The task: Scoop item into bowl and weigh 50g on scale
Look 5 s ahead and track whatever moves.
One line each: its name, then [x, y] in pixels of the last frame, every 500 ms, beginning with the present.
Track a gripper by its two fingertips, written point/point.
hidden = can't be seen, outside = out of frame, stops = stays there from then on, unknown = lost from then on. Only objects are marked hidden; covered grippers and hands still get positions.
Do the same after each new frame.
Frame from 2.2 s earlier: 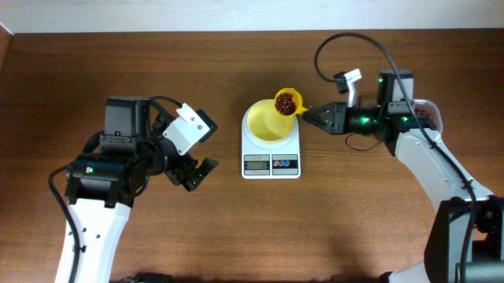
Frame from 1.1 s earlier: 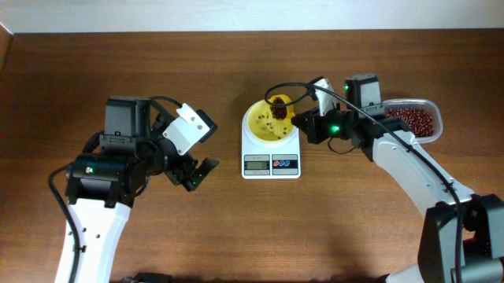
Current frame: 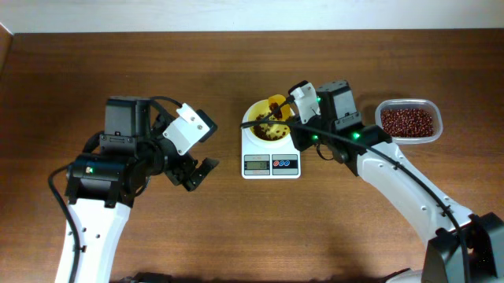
yellow measuring scoop: [284, 112] [286, 108] [280, 114] hidden hidden hidden hidden hidden [406, 126] [407, 125] [417, 124]
robot's right gripper: [288, 121]/[289, 121] [290, 117]/[290, 117] [287, 125]/[287, 124] [305, 101]/[305, 101] [420, 111]/[420, 111] [415, 129]/[415, 129] [395, 133]/[395, 133] [394, 131]/[394, 131] [398, 131]/[398, 131] [398, 131]/[398, 131] [416, 130]/[416, 130]

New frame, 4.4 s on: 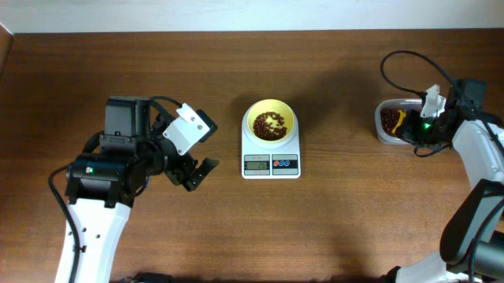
yellow measuring scoop: [405, 125] [415, 124] [419, 123] [422, 124] [429, 122] [428, 115] [400, 108] [339, 111] [303, 117] [293, 117] [291, 115]
robot's right gripper: [396, 130]/[396, 130] [413, 130]/[413, 130] [414, 129]/[414, 129] [423, 132]/[423, 132] [429, 129]/[430, 129] [429, 124]/[429, 124] [400, 116]/[400, 116] [341, 119]/[341, 119] [310, 122]/[310, 122] [297, 125]/[297, 125] [298, 119]/[298, 119]

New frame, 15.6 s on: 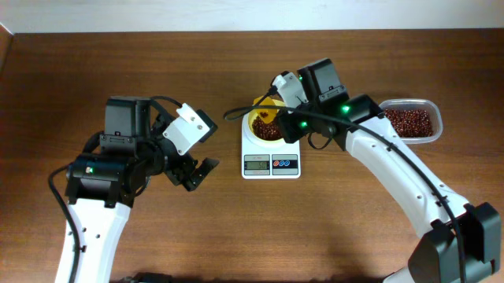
yellow measuring scoop: [274, 115] [310, 106] [381, 104] hidden hidden [457, 72] [469, 174] [460, 237] [417, 203] [390, 177] [395, 179]
robot's right gripper: [276, 120]/[277, 120] [302, 103]/[302, 103] [381, 100]/[381, 100] [428, 126]/[428, 126] [427, 118]/[427, 118] [443, 78]/[443, 78] [466, 190]/[466, 190] outside [409, 217]/[409, 217] [381, 188]/[382, 188] [390, 182]/[390, 182]

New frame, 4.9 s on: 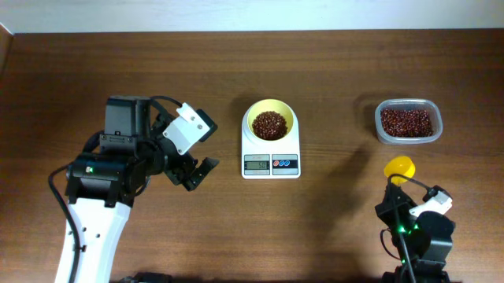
yellow measuring scoop: [397, 178] [385, 182] [382, 187] stops
robot's right gripper: [390, 186]/[390, 187] [376, 185]/[377, 186] [363, 176]/[382, 198] [362, 174]/[381, 195] [361, 139]/[380, 154] [362, 159]/[391, 167] [388, 174]/[433, 178] [371, 171]/[412, 172] stops

